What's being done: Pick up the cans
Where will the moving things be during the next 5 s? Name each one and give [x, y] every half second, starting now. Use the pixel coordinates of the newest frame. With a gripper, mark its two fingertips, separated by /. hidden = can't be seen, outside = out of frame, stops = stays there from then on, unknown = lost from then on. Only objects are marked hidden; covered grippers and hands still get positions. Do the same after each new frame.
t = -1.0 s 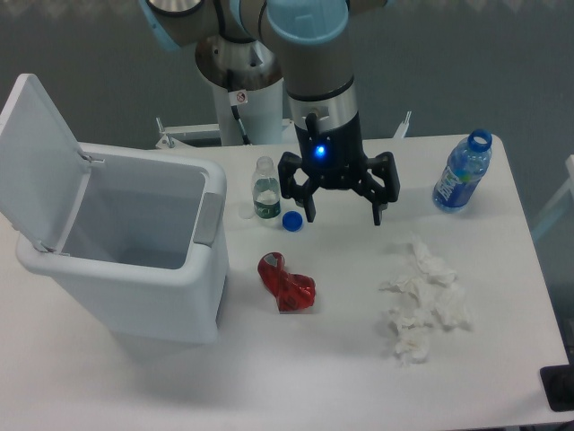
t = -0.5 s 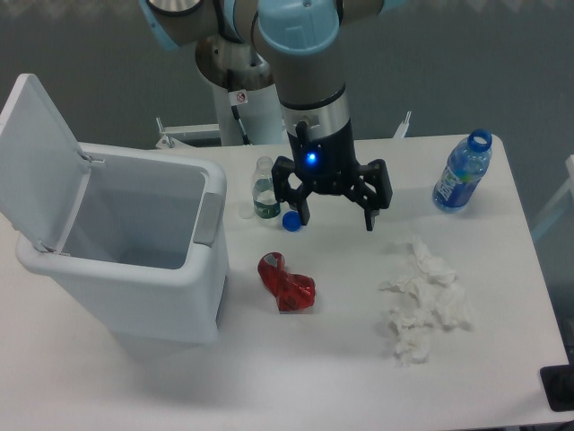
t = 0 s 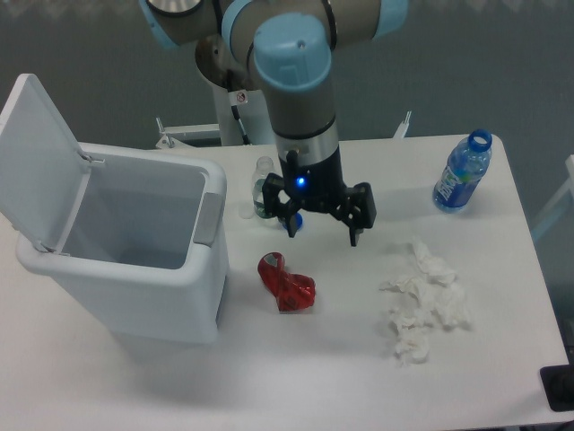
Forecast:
gripper: [352, 242]/[296, 234] [332, 263]/[279, 252] [328, 269]/[275, 259] [324, 277]/[272, 266] [319, 270]/[268, 265] [312, 266]/[264, 261] [300, 261]/[253, 255] [293, 265]/[248, 258] [293, 265]/[251, 259] [296, 266]/[255, 259] [291, 266]/[259, 260]

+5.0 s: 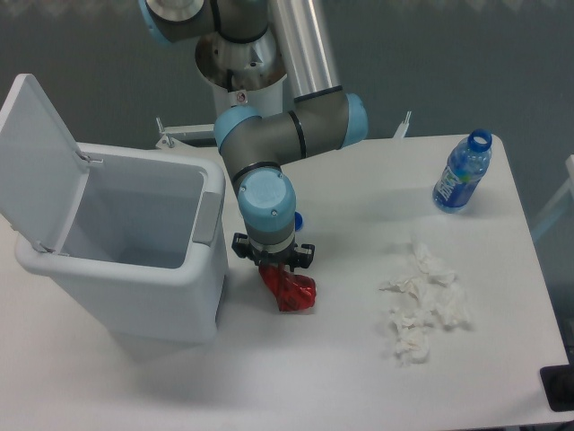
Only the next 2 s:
crushed red can: [288, 286] [292, 286] [300, 291] [320, 290] [340, 287]
gripper: [291, 266]/[259, 260] [288, 265]/[263, 261] [291, 269]/[266, 265] [320, 276]/[293, 268] [350, 259]/[323, 248]

